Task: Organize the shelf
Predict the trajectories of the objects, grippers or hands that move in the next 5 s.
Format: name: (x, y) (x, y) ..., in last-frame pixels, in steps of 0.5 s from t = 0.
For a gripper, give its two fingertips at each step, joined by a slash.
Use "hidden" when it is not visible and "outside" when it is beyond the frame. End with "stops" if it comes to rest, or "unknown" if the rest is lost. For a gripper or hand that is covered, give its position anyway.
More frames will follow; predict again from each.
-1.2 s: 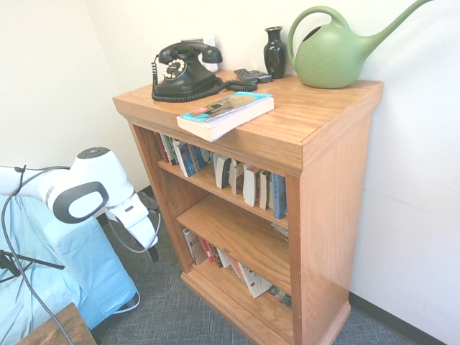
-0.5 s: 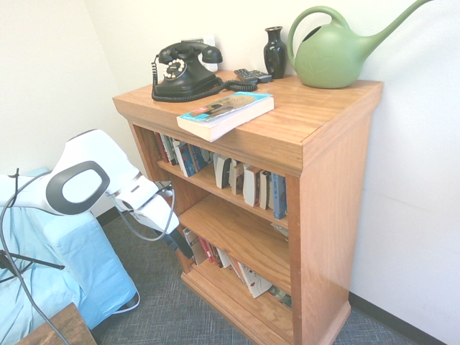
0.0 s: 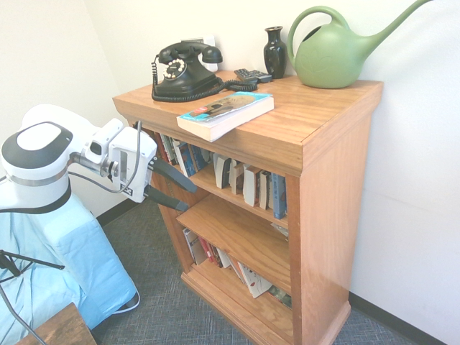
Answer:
blue paperback book: (226, 114) (226, 114) (226, 114) (226, 114) (226, 114) (226, 113) (223, 110) (204, 108) (164, 130) (144, 168) (152, 185)
gripper: (192, 185)/(185, 204) (179, 129)/(182, 161) (188, 115)/(191, 146) (203, 106)/(205, 136) (210, 103)/(212, 133) (213, 109)/(214, 127) (213, 116)/(213, 122) (199, 102)/(199, 108) (145, 130)/(146, 133) (124, 182)/(124, 183) (139, 194)/(138, 194)

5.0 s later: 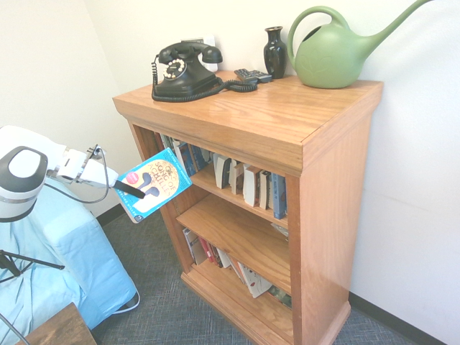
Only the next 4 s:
blue paperback book: (152, 185) (164, 180) (176, 178) (185, 175) (190, 169) (193, 162) stops
gripper: (139, 194)/(138, 194) (152, 188)/(150, 188) (167, 188)/(164, 188) (174, 183)/(172, 182) (183, 176)/(181, 175) (188, 168)/(185, 168) (188, 166)/(186, 166) (190, 169)/(185, 169) (182, 183)/(171, 180)

